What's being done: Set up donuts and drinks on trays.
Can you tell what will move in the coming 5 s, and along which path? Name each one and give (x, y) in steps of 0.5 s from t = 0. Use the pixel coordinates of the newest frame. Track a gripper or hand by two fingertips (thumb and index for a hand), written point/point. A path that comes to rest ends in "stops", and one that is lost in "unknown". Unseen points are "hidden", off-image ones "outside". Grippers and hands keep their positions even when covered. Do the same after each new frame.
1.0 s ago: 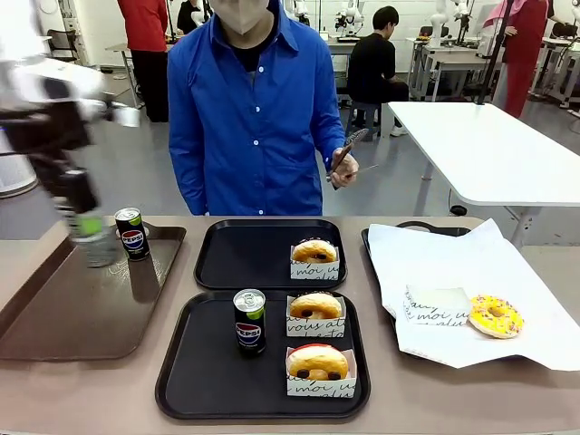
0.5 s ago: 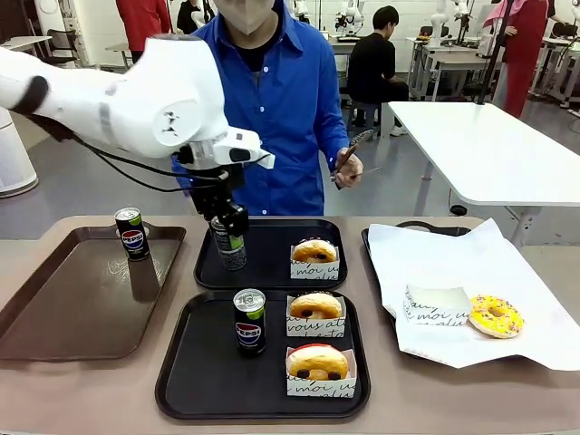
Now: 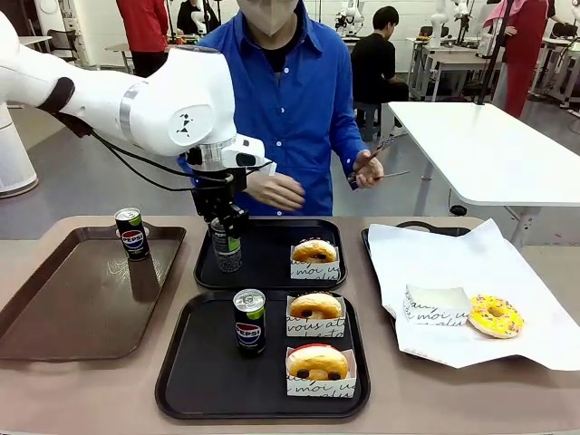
black and silver soda can: (226, 245) (105, 246) (9, 244) (24, 241) (66, 237) (109, 232) (153, 235) (199, 236) (184, 241) (151, 247) (182, 247)
white paper donut box with lettering: (437, 305) (435, 304) (388, 265) (295, 188) (279, 188) (264, 187) (274, 187) (284, 196) (303, 224) (314, 238) (314, 238)
yellow sprinkled donut: (495, 315) (495, 315) (495, 315) (492, 312) (479, 293) (467, 274) (316, 173) (285, 180) (301, 212) (311, 229) (311, 230)
metal tongs: (375, 167) (394, 167) (416, 194) (456, 236) (458, 242) (459, 248) (348, 171) (325, 160) (373, 142) (395, 134) (374, 133)
hand on the left: (295, 182)/(304, 193) (384, 253)/(400, 271) (367, 253)/(376, 268) (279, 184)/(282, 197) (265, 177)/(266, 193) (250, 171)/(251, 188) (258, 173)/(261, 187) (264, 182)/(269, 195) (282, 211)/(289, 223) (293, 226)/(297, 239) outside
hand on the right: (360, 160)/(374, 177) (376, 160)/(392, 178) (400, 185)/(417, 200) (437, 233)/(458, 234) (438, 236)/(457, 237) (439, 239)/(456, 241) (359, 168)/(357, 179) (343, 159)/(337, 174) (372, 152)/(373, 163) (377, 148)/(384, 156) (355, 148)/(362, 156)
robot's left gripper: (233, 248)/(217, 236) (77, 247)/(65, 231) (5, 246)/outside (12, 245)/outside (42, 246)/(31, 229) (111, 235)/(100, 217) (149, 237)/(138, 222) (206, 241)/(195, 227) (215, 246)/(204, 233) (95, 246)/(89, 231) (162, 250)/(154, 235)

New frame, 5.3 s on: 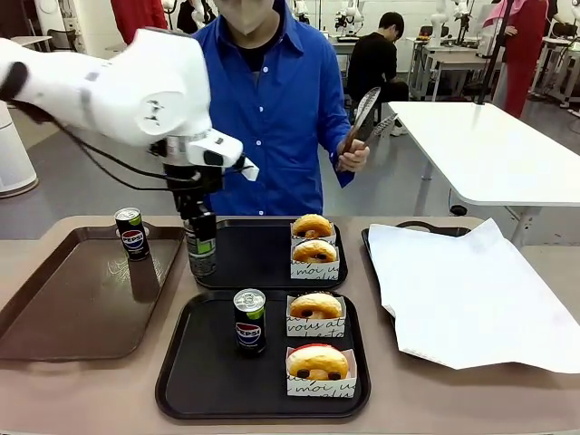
black and silver soda can: (200, 247) (220, 245) (229, 246) (231, 249) stops
metal tongs: (362, 132) (357, 134) (362, 143) (367, 149) (369, 152) (370, 154) stops
hand on the right: (343, 149)/(349, 157) (335, 150)/(342, 158) (341, 155)/(349, 164) (348, 159)/(356, 168) (351, 161)/(360, 170) stops
robot's left gripper: (204, 251)/(194, 236) (226, 250)/(214, 236) (236, 249)/(221, 238) (241, 255)/(220, 239) (246, 243)/(219, 228) (217, 229)/(186, 216) (184, 234)/(154, 218) (192, 232)/(161, 217) (149, 200)/(114, 194) (57, 138)/(36, 174) (32, 148)/(37, 188)

